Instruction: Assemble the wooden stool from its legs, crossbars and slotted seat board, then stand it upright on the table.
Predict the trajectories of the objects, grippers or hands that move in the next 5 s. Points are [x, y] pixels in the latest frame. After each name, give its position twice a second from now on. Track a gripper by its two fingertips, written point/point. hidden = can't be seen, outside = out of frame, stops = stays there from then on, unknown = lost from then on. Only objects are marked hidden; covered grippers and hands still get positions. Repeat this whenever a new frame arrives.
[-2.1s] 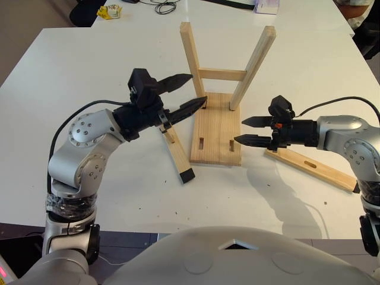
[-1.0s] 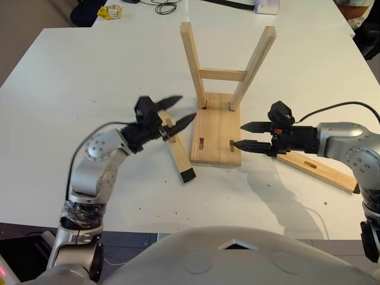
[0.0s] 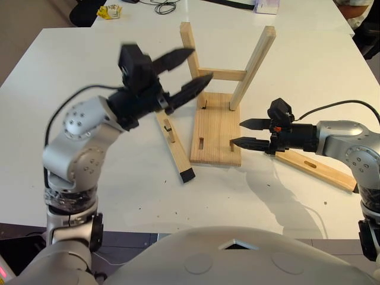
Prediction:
wooden leg with crossbar: [175, 145] [175, 144] [175, 144] [175, 144] [175, 144] [174, 142] [175, 140] [175, 140] [173, 139] stops
left gripper: [195, 50]/[213, 75] [185, 71]/[202, 90] [190, 68]/[209, 87] [201, 123]/[217, 137] [191, 152]/[204, 166] [174, 163]/[184, 179] [166, 153]/[177, 166] [165, 143]/[178, 150] [165, 150]/[176, 153] [165, 155]/[174, 154] [166, 154]/[176, 154]
right gripper: [239, 124]/[231, 141] [240, 124]/[232, 141] [244, 123]/[236, 140] [254, 117]/[245, 133] [257, 112]/[247, 128] [256, 113]/[246, 128] [256, 115]/[246, 129] [255, 116]/[245, 130] [254, 117]/[243, 132] stops

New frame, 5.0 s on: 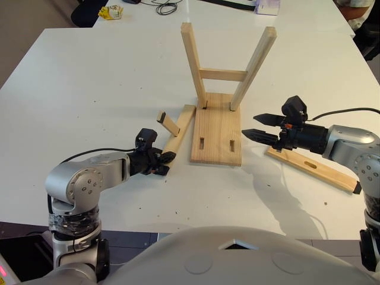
wooden leg with crossbar: [174, 137] [153, 118] [141, 50] hidden [217, 0] [232, 0] [242, 0] [243, 1] [249, 10] [256, 23] [256, 23]
left gripper: [166, 154]/[176, 154] [145, 137]/[154, 136] [133, 76]/[144, 75] [98, 0]/[113, 0] [159, 10]/[172, 15] [196, 20]/[208, 29] [202, 22]/[215, 31] [199, 28]/[212, 36] [201, 44]/[214, 55] [206, 59]/[218, 72] [208, 59]/[219, 72]
right gripper: [253, 118]/[242, 132] [254, 117]/[242, 131] [258, 106]/[247, 120] [274, 58]/[271, 64] [259, 26]/[270, 27] [253, 15]/[269, 8] [253, 9]/[266, 2] [251, 12]/[269, 9] [254, 19]/[272, 13] [261, 22]/[272, 10] [260, 25]/[270, 16]

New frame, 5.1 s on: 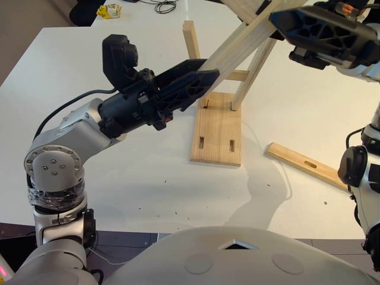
wooden leg with crossbar: [256, 23] [256, 23] [256, 23] [255, 23] [254, 23] [253, 24] [251, 29] [248, 33] [257, 36] [261, 80] [259, 102]
left gripper: [208, 59]/[219, 72] [208, 59]/[219, 72] [208, 60]/[219, 72] [208, 60]/[219, 72] [207, 60]/[218, 72] [207, 61]/[218, 73] [207, 68]/[219, 80] [204, 74]/[217, 87] [202, 89]/[212, 107] [196, 103]/[202, 127] [187, 99]/[190, 129]
right gripper: [259, 26]/[270, 17] [258, 25]/[261, 19] [258, 27]/[258, 21] [257, 27]/[256, 23] [256, 26]/[253, 23] [254, 27]/[251, 25] [252, 34]/[249, 32] [250, 39]/[246, 37] [266, 38]/[262, 44] [259, 92]/[255, 102] [254, 113]/[250, 124]

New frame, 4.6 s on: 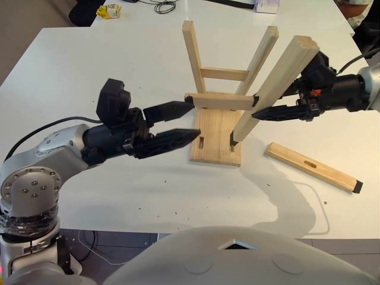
wooden leg with crossbar: [262, 90] [259, 105] [255, 112] [252, 115] [252, 115] [252, 121] [248, 122] [242, 122] [243, 126] [249, 129] [242, 130]
wooden seat board with leg frame: [221, 105] [221, 105] [221, 105] [221, 104] [221, 102] [219, 103] [216, 105] [212, 107] [213, 108] [217, 109] [213, 108]
left gripper: [194, 106]/[200, 131] [185, 97]/[188, 129] [182, 91]/[185, 122] [181, 86]/[184, 116] [182, 85]/[185, 116] [186, 88]/[189, 120] [191, 94]/[194, 127] [191, 94]/[194, 126] [190, 93]/[193, 125] [191, 94]/[194, 128] [182, 84]/[185, 118]
right gripper: [256, 105]/[252, 116] [253, 115]/[250, 126] [249, 118]/[247, 132] [246, 118]/[244, 133] [246, 117]/[244, 132] [245, 120]/[243, 137] [241, 122]/[240, 138] [236, 121]/[235, 138] [236, 125]/[236, 141] [239, 155]/[239, 170] [255, 153]/[254, 173]

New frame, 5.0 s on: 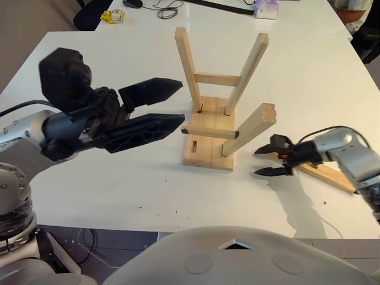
slotted wooden leg: [313, 169] [319, 170] [319, 170] [319, 170] [317, 167] [313, 155] [303, 121] [285, 74] [253, 30] [224, 33] [204, 37]
left gripper: [182, 84]/[185, 118] [168, 85]/[178, 118] [167, 89]/[178, 121] [166, 93]/[179, 124] [164, 94]/[178, 125] [159, 86]/[171, 116] [139, 56]/[150, 86] [147, 37]/[157, 68] [181, 23]/[190, 60] [196, 16]/[206, 52] [202, 21]/[212, 57]
right gripper: [255, 153]/[254, 173] [309, 131]/[310, 154] [315, 143]/[317, 166] [322, 156]/[325, 178] [326, 161]/[329, 180] [326, 150]/[326, 165] [321, 123]/[315, 139] [299, 81]/[294, 101] [258, 42]/[259, 67] [231, 49]/[233, 74] [223, 62]/[226, 87]

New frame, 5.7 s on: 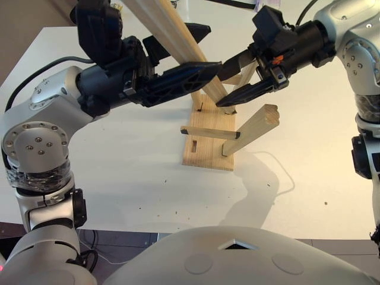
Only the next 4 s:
slotted wooden leg: [177, 42] [171, 39] [171, 35] [169, 37] [165, 46] [161, 48] [163, 28] [107, 3] [82, 58]
left gripper: [210, 28]/[221, 65] [210, 29]/[222, 63] [210, 32]/[220, 58] [209, 35]/[218, 58] [208, 41]/[217, 66] [204, 44]/[213, 65] [183, 12]/[193, 28] [119, 0]/[131, 0] [115, 55]/[125, 75]
right gripper: [213, 80]/[216, 105] [211, 78]/[214, 103] [209, 76]/[212, 100] [209, 77]/[212, 100] [211, 79]/[214, 103] [204, 63]/[214, 105] [223, 33]/[230, 78] [303, 4]/[305, 40] [314, 81]/[314, 112]

